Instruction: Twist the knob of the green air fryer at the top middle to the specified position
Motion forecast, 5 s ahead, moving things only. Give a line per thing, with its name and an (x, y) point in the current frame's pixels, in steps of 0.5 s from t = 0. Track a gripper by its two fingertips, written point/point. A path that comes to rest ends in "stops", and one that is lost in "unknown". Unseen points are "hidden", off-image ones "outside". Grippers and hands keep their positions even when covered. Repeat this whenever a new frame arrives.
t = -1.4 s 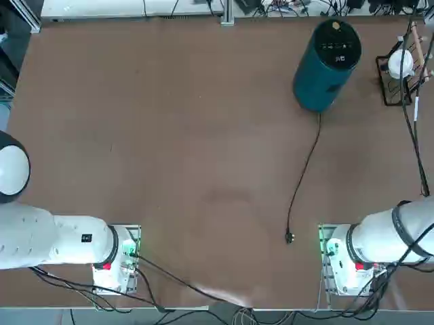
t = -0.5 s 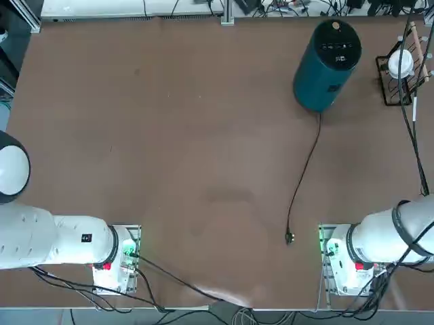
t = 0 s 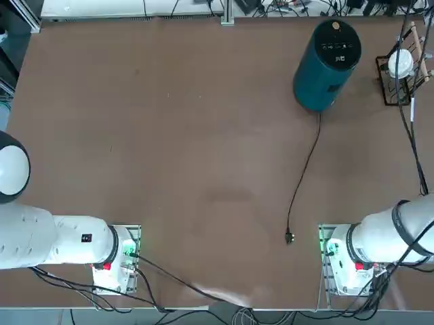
right gripper: outside outside outside (328, 20)/(348, 27) (326, 20)/(346, 27) (328, 20)/(347, 26) (328, 21)/(347, 27) (326, 21)/(343, 26) (329, 23)/(341, 27) stops

